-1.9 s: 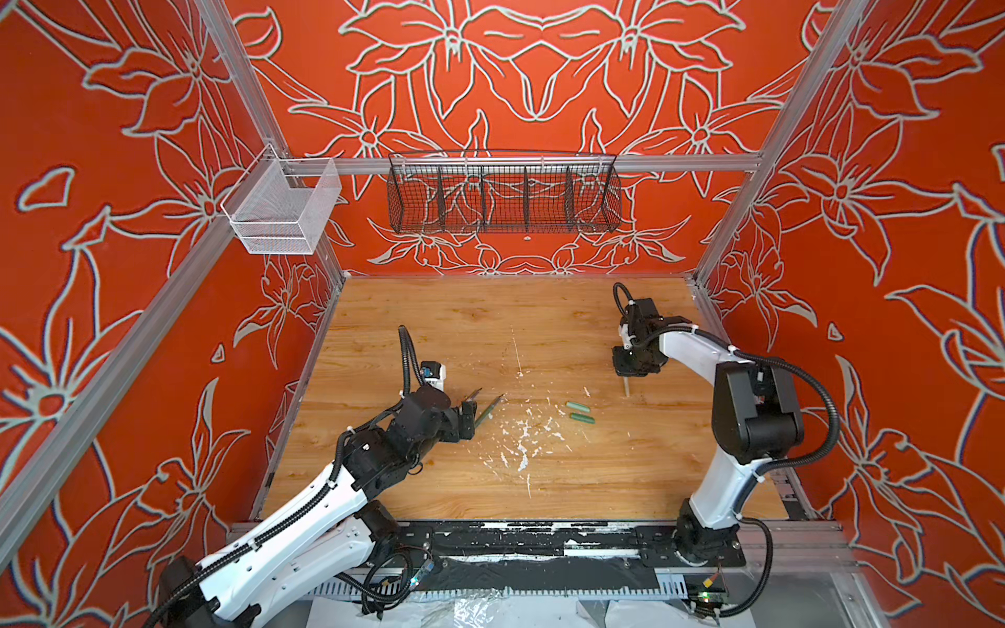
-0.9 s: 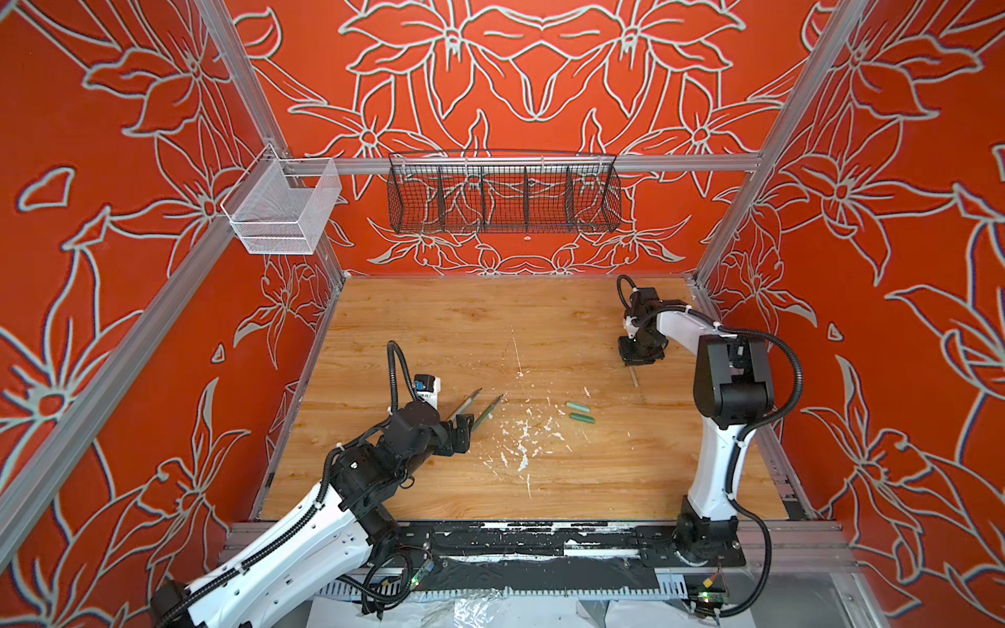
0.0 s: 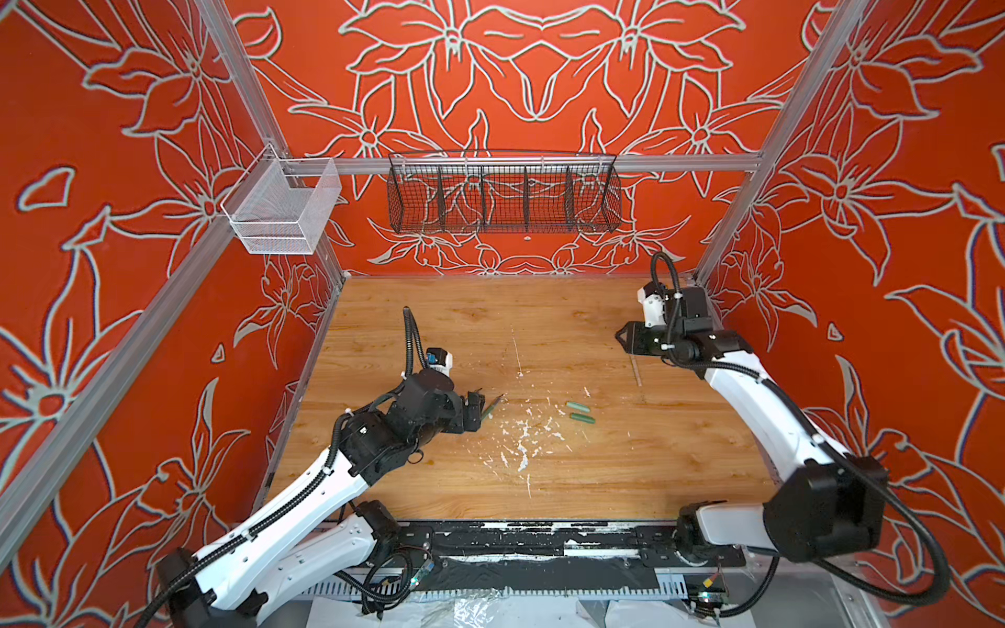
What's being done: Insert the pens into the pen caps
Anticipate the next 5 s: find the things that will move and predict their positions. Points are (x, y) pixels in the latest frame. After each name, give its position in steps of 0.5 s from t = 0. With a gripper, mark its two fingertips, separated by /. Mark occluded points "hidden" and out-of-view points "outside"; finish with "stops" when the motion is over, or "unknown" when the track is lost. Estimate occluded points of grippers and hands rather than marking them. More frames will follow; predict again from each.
robot's right gripper: (616, 335)/(631, 336) (595, 401)/(611, 400) (580, 419)/(597, 419) (574, 421)/(592, 419) (567, 414)/(585, 411) (554, 424)/(570, 419) (568, 429)/(585, 426) (579, 422)/(591, 419) stops

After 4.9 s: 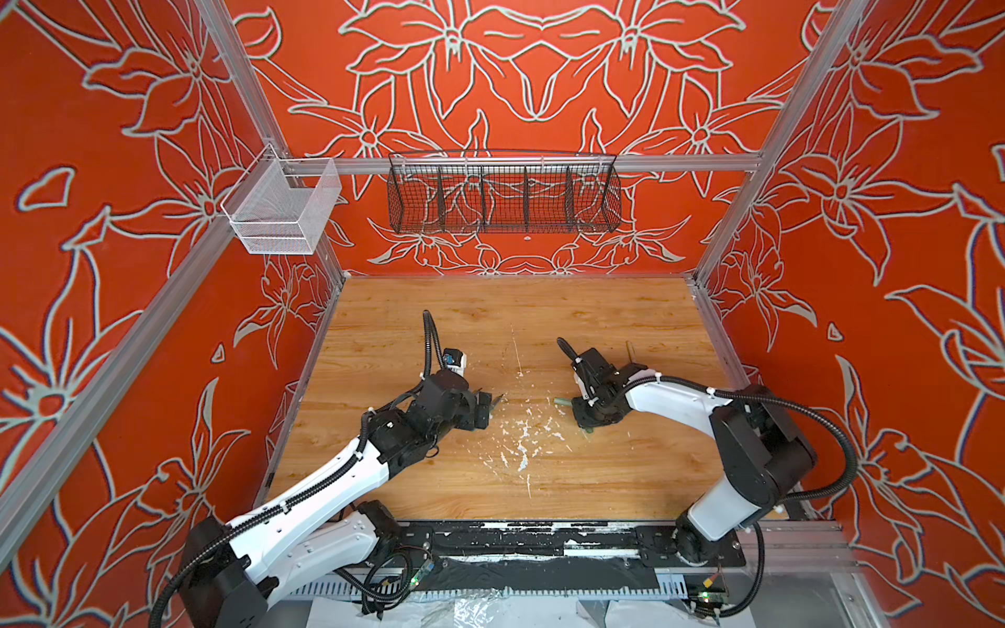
dark green pen: (488, 410) (488, 410) hidden hidden hidden hidden hidden hidden (529, 375) (553, 378) (574, 379)
dark green pen cap: (587, 427) (587, 427) hidden hidden hidden hidden hidden hidden (586, 383) (593, 353) (598, 327)
robot's left gripper: (449, 391)/(489, 397) (455, 395)/(494, 402) (476, 415)/(510, 425) (475, 419)/(503, 428) (486, 425)/(502, 429) (491, 433)/(504, 437) (497, 435)/(503, 436) (499, 436)/(501, 436) (522, 397)/(524, 397) (558, 393)/(559, 395) (568, 392)/(570, 394)
robot's right gripper: (582, 420)/(589, 419) (582, 420)/(587, 420) (580, 408)/(584, 408) (582, 413)/(587, 413) (580, 412)/(585, 412) (580, 411)/(584, 411) (580, 411)/(585, 411) (579, 408)/(583, 408) (579, 380)/(583, 380) (596, 335)/(600, 334) (596, 321)/(599, 319)

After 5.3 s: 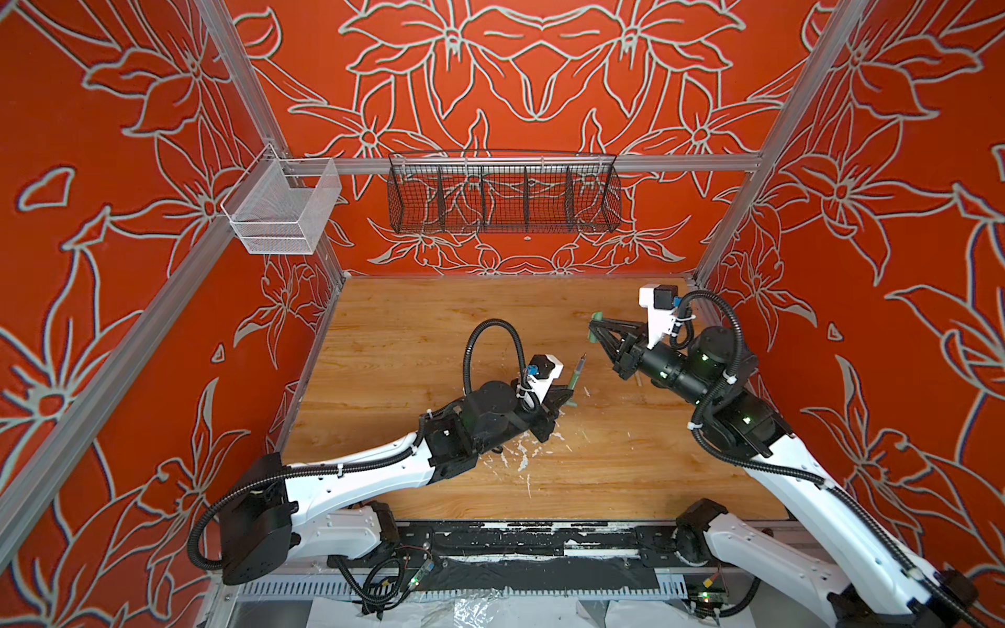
robot's right gripper: (591, 323)/(594, 321) (585, 334)/(588, 332) (590, 328)/(593, 326) (589, 334)/(592, 332) (588, 338)/(591, 336) (585, 341)/(588, 339) (585, 344)/(588, 342) (586, 343)/(588, 341) (586, 343)/(589, 341) (590, 333)/(593, 332) (590, 330)/(593, 329)

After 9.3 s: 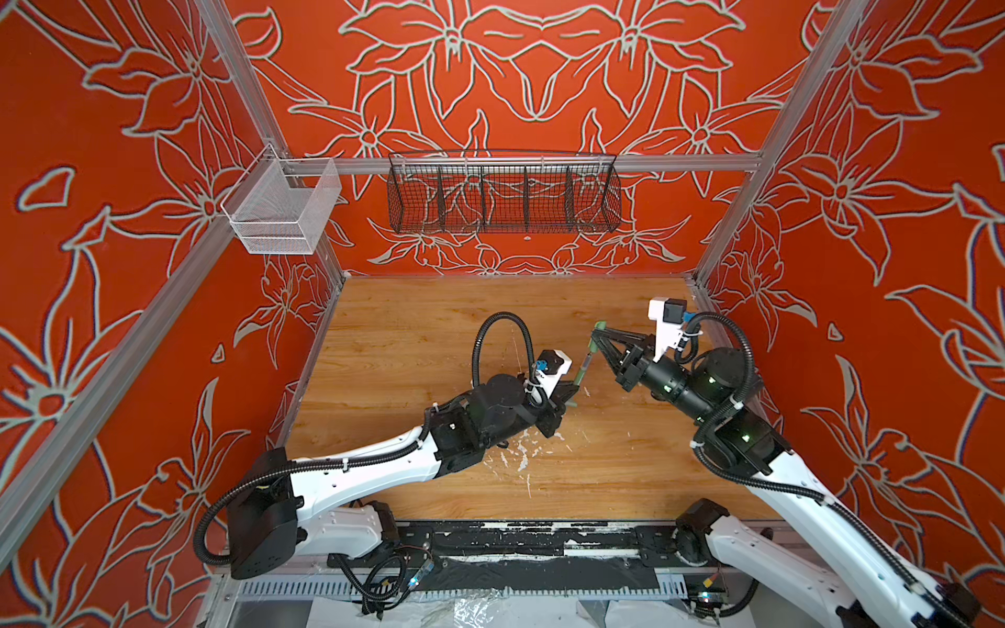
robot's right gripper: (593, 333)/(595, 331) (590, 339)/(593, 337) (591, 336)/(594, 335) (590, 338)/(592, 336) (590, 342)/(592, 341) (587, 348)/(592, 343) (581, 357)/(589, 350) (573, 359)/(578, 354) (573, 355)/(575, 353) (568, 353)/(570, 351) (564, 361)/(565, 359)

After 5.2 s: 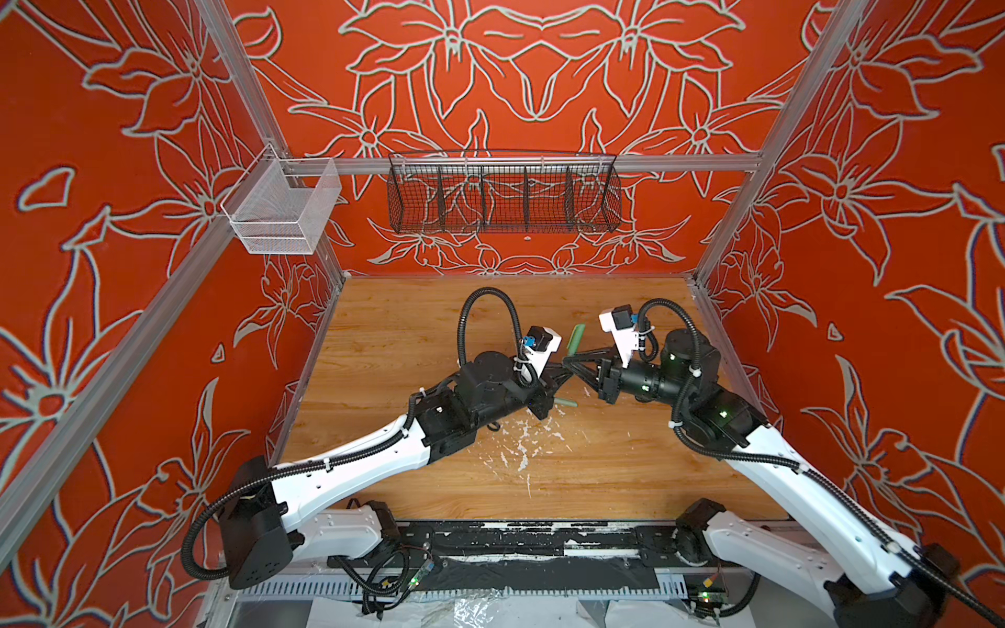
dark green pen: (572, 350) (561, 354) (553, 357) (555, 362) (558, 367) (559, 371) (561, 367) (567, 358) (575, 349) (575, 366) (567, 420)
dark green pen cap: (576, 336) (566, 339) (558, 342) (560, 347) (562, 352) (564, 355) (566, 352) (571, 344) (578, 336) (579, 352) (570, 397)
robot's left gripper: (569, 369)/(572, 372) (564, 368)/(567, 370) (550, 377)/(552, 379) (551, 385)/(554, 387) (558, 390)/(560, 392) (559, 391)/(561, 392) (559, 388)/(562, 390) (564, 370)/(567, 371) (571, 362)/(573, 364) (577, 359)/(579, 360) (560, 269)/(561, 269)
robot's right gripper: (563, 361)/(565, 359) (571, 369)/(578, 361) (580, 361)/(588, 355) (572, 359)/(578, 352) (561, 359)/(567, 353) (559, 356)/(564, 351) (561, 352)/(562, 351) (566, 339)/(569, 338) (574, 334)/(576, 333) (580, 335)/(583, 335) (571, 391)/(573, 391)

